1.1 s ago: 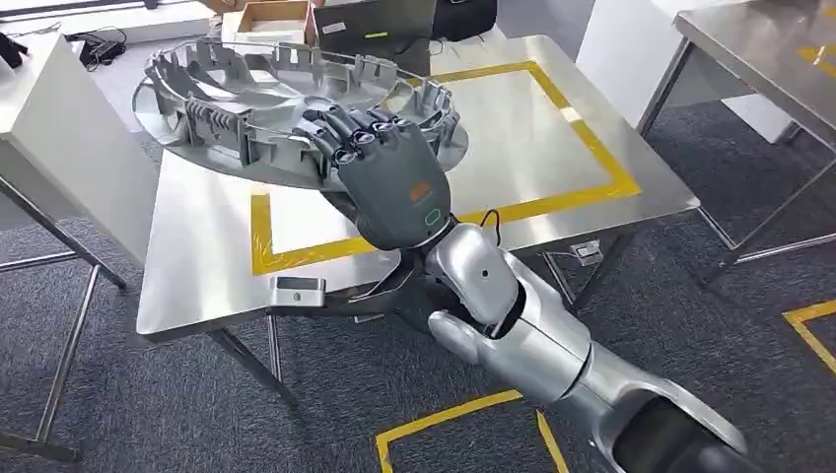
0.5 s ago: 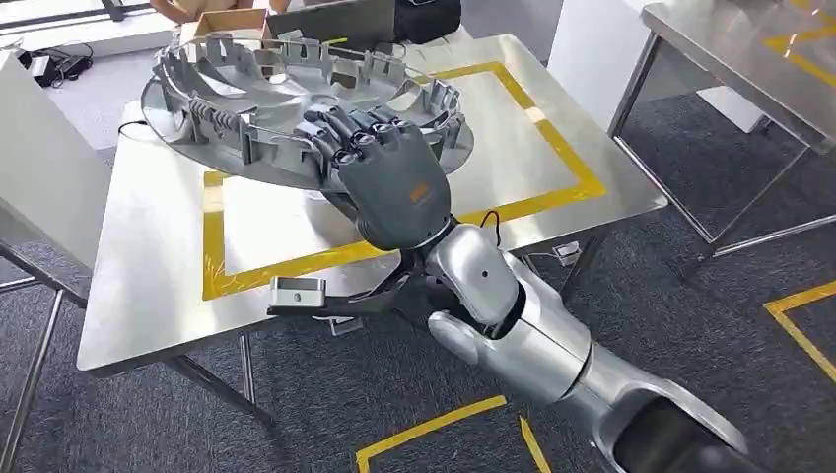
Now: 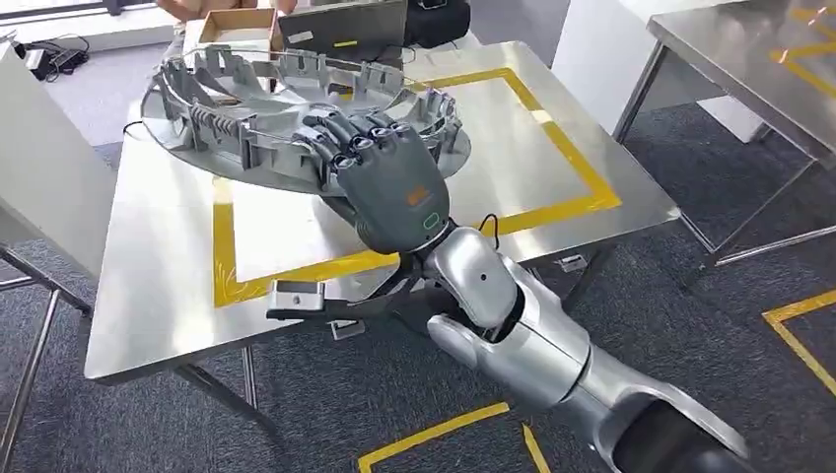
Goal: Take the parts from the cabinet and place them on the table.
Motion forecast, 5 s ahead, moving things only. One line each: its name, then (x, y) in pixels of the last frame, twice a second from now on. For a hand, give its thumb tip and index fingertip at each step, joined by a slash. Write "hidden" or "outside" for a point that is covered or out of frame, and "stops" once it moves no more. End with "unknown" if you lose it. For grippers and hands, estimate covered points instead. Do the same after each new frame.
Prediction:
silver wheel cover: (306, 122) (299, 125) (296, 126) (293, 127) (370, 139) (447, 151) (489, 163) (475, 176) (462, 188) (454, 186) (449, 175)
right robot hand: (304, 169)/(297, 131) (298, 172)/(289, 136) (292, 170)/(285, 134) (286, 167)/(281, 132) (358, 167)/(360, 136) (431, 167)/(440, 140) (462, 151)/(483, 122) (431, 109)/(472, 71) (400, 68)/(461, 20) (395, 53)/(463, 0) (407, 57)/(471, 0)

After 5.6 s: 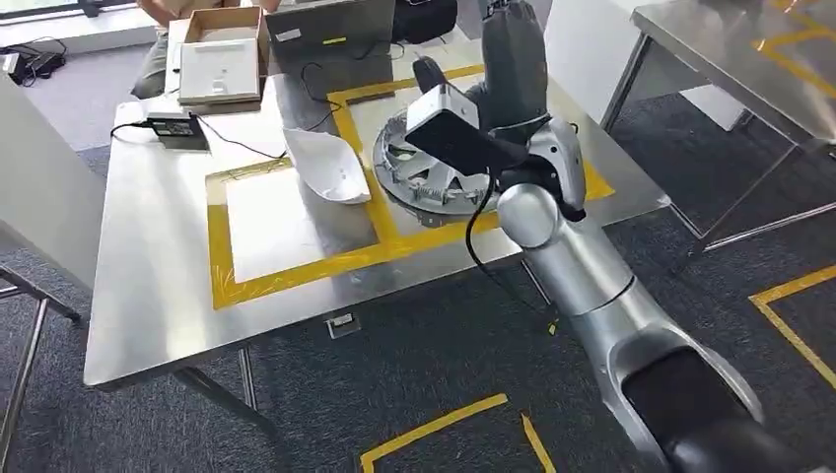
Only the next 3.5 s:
silver wheel cover: (443, 161) (443, 138) (443, 115) (432, 94) (455, 76) (436, 71) stops
right robot hand: (422, 61)/(482, 0) (423, 64)/(481, 0) (425, 67)/(481, 0) (426, 71)/(482, 0) (512, 95)/(549, 16) (602, 276)/(626, 252) (579, 430)/(598, 391) outside

